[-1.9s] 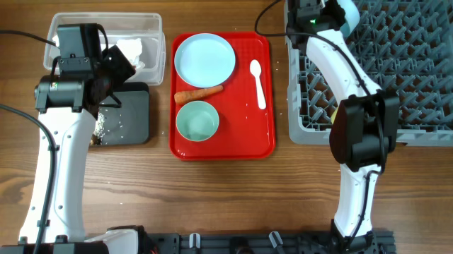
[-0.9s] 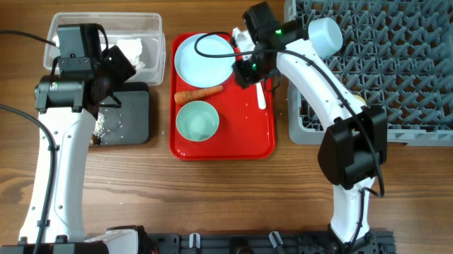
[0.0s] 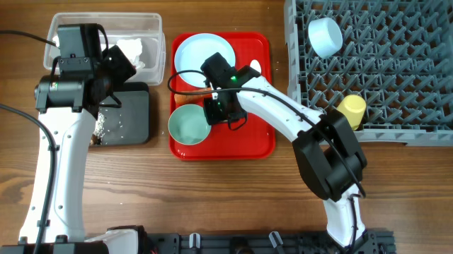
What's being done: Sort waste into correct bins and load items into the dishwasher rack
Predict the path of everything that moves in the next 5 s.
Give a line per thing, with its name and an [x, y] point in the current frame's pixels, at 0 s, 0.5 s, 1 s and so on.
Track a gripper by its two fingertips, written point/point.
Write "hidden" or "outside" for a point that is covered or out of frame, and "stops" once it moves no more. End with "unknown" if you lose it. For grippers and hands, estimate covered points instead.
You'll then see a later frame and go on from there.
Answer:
green bowl: [190, 124] [207, 109] hidden hidden hidden [373, 61] [358, 61] [330, 77] [330, 79] stops
robot's left gripper: [99, 77]/[124, 61] [99, 79]/[124, 62] [99, 79]/[124, 62] [99, 79]/[124, 62] [103, 81]/[128, 65] [102, 80]/[128, 64] [102, 81]/[128, 64] [102, 81]/[128, 64] [102, 81]/[128, 64] [101, 81]/[129, 64] [102, 86]/[130, 68]
robot's right gripper: [209, 122]/[219, 121] [228, 108]/[228, 108] [361, 44]/[361, 44] [397, 36]/[397, 36] [382, 49]/[382, 49] [379, 51]/[380, 51] [359, 53]/[359, 53] [306, 78]/[327, 56] [251, 60]/[283, 40] [185, 75]/[211, 76] [179, 94]/[200, 97]

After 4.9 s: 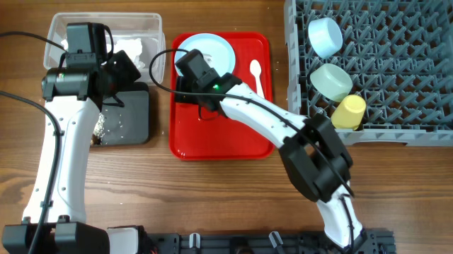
carrot: [198, 95] [198, 95] [200, 99] [204, 98] [208, 96] [215, 93] [220, 93] [223, 93] [224, 95] [225, 100] [214, 105]
robot's left gripper: [102, 86]/[129, 68] [101, 86]/[130, 68] [101, 86]/[130, 68] [103, 86]/[134, 67] [180, 98]/[210, 105] [193, 92]/[221, 104] [202, 110]/[225, 122] [202, 86]/[229, 100] [216, 89]/[240, 107] [221, 97]/[237, 108] [219, 115]/[224, 118]
robot's right gripper: [178, 92]/[199, 94] [178, 90]/[200, 93] [185, 105]/[210, 111] [193, 93]/[219, 99] [288, 32]/[321, 46] [288, 40]/[322, 51] stops

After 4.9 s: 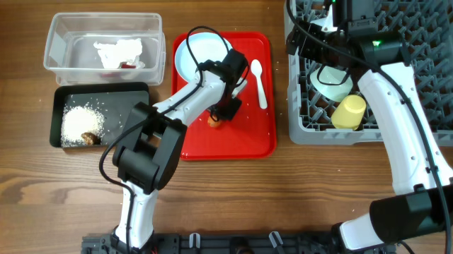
carrot: [224, 107] [174, 101] [125, 95] [128, 114] stops
light blue plate: [205, 59] [205, 59] [205, 59] [205, 59] [205, 59] [205, 59] [205, 59] [205, 58] [214, 57] [273, 42] [382, 8]
robot's left gripper: [220, 113]/[225, 116] [210, 101]/[215, 104] [122, 91]/[129, 90] [128, 120]/[136, 116] [116, 123]/[143, 109] [156, 67]/[193, 62] [137, 67]/[174, 60] [132, 76]/[168, 70] stops
robot's right gripper: [288, 39]/[322, 50] [288, 39]/[323, 50] [288, 39]/[323, 49] [288, 38]/[323, 49] [288, 39]/[323, 49] [280, 27]/[314, 37] [218, 47]/[240, 55] [226, 63]/[237, 68] [235, 67]/[235, 67] [286, 7]/[287, 7] [435, 3]/[435, 3]

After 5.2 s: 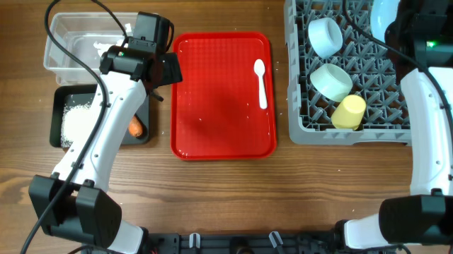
light blue plate: [394, 16] [374, 47] [367, 60] hidden [352, 54] stops
white spoon: [260, 84] [260, 84] [260, 84] [260, 84] [260, 84] [260, 84] [259, 84] [252, 83] [262, 61] [380, 77] [394, 98]
robot's right gripper: [441, 5]/[442, 5] [412, 29]/[412, 29] [360, 44]/[401, 39] [279, 38]/[310, 34] [240, 68]/[266, 66] [247, 81]/[269, 81] [243, 78]/[262, 80] [249, 78]/[250, 78] [266, 46]/[267, 46] [392, 67]/[393, 68] [397, 99]/[397, 99]

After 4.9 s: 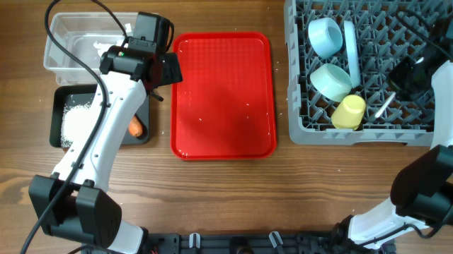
white spoon: [394, 95] [395, 111] [396, 128] hidden hidden hidden [396, 128] stops
robot's left gripper: [131, 76]/[169, 70] [131, 76]/[169, 70] [131, 76]/[169, 70] [131, 76]/[169, 70] [131, 76]/[169, 70] [131, 76]/[169, 70] [131, 76]/[169, 70] [129, 81]/[167, 75] [118, 102]/[153, 95] [123, 132]/[158, 132] [125, 135]/[159, 135]
robot's right gripper: [397, 90]/[398, 91] [393, 94]/[407, 126] [379, 62]/[406, 87] [369, 82]/[407, 97] [339, 108]/[381, 106] [318, 130]/[357, 124] [317, 132]/[355, 127] stops

